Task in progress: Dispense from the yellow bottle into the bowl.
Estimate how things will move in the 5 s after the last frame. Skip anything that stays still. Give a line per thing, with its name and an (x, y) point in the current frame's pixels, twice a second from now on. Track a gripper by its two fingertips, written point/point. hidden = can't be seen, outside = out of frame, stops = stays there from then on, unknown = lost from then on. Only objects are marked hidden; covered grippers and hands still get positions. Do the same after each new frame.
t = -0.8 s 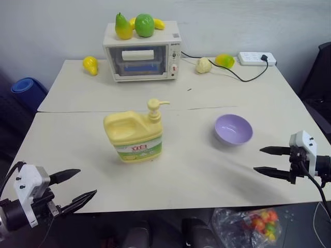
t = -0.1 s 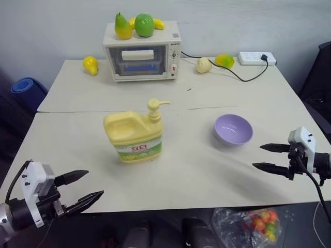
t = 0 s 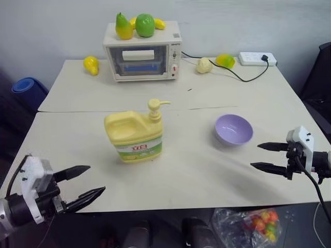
purple bowl: (233, 130) (233, 130) (233, 127) (232, 125) (217, 120) (192, 114) (182, 107) (179, 106) (178, 107) (180, 108) (181, 109)
yellow pump bottle: (136, 134) (134, 134) (132, 134) (130, 134) stops
left gripper: (90, 166)/(105, 187) (117, 128)/(122, 163) (125, 126)/(129, 161) (133, 124)/(135, 158) (137, 110)/(139, 137) (141, 87)/(143, 103) (146, 82)/(146, 89) (150, 92)/(150, 95) (152, 97)/(152, 99) (152, 94)/(152, 97) (150, 95)/(149, 98)
right gripper: (257, 146)/(250, 164) (234, 135)/(226, 154) (229, 134)/(222, 146) (224, 133)/(219, 139) (213, 131)/(209, 136) (195, 126)/(193, 133) (189, 121)/(187, 129) (188, 120)/(186, 128) (187, 122)/(186, 131) (189, 124)/(188, 132) (190, 125)/(189, 133)

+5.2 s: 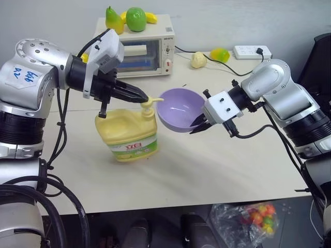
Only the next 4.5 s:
purple bowl: (181, 110) (180, 109) (178, 109) (177, 111) (180, 110) (187, 112) (223, 121) (237, 124) (240, 125) (241, 126)
left gripper: (148, 98)/(148, 100) (149, 96)/(149, 99) (147, 100)/(146, 103) (143, 118)/(142, 120) (142, 108)/(141, 111) (126, 80)/(126, 83) (109, 105)/(112, 113) (99, 117)/(110, 147) (76, 125)/(90, 157) (39, 136)/(56, 162)
right gripper: (190, 126)/(189, 134) (189, 125)/(188, 132) (187, 126)/(187, 133) (187, 128)/(187, 135) (189, 127)/(189, 134) (195, 127)/(194, 134) (223, 132)/(220, 138) (233, 134)/(229, 139) (256, 128)/(251, 140) (297, 119)/(289, 137)

